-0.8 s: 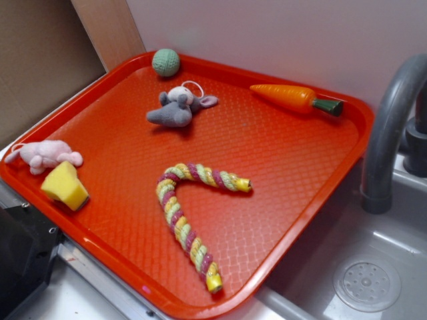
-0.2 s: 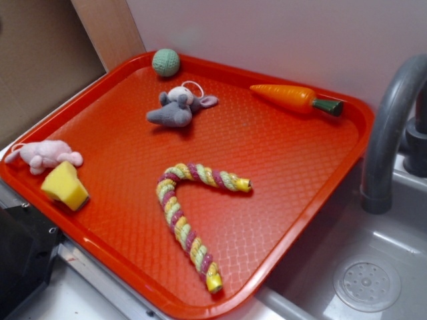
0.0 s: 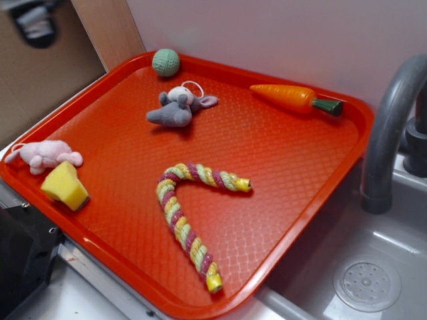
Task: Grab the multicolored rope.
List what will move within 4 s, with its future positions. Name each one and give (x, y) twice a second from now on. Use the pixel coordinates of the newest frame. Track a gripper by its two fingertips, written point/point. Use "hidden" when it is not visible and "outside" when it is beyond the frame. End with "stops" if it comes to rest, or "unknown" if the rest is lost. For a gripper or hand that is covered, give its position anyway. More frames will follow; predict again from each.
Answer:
multicolored twisted rope: (193, 211) (193, 211) (193, 211) (193, 211) (199, 208) (206, 201) (195, 191) (176, 156) (132, 102)
black robot gripper: outside outside (155, 180)/(199, 159) (166, 210)/(207, 192) (179, 220)/(204, 209) (191, 219)/(204, 209) (184, 211)/(192, 198) (178, 165)/(177, 151) (152, 97)/(141, 84)

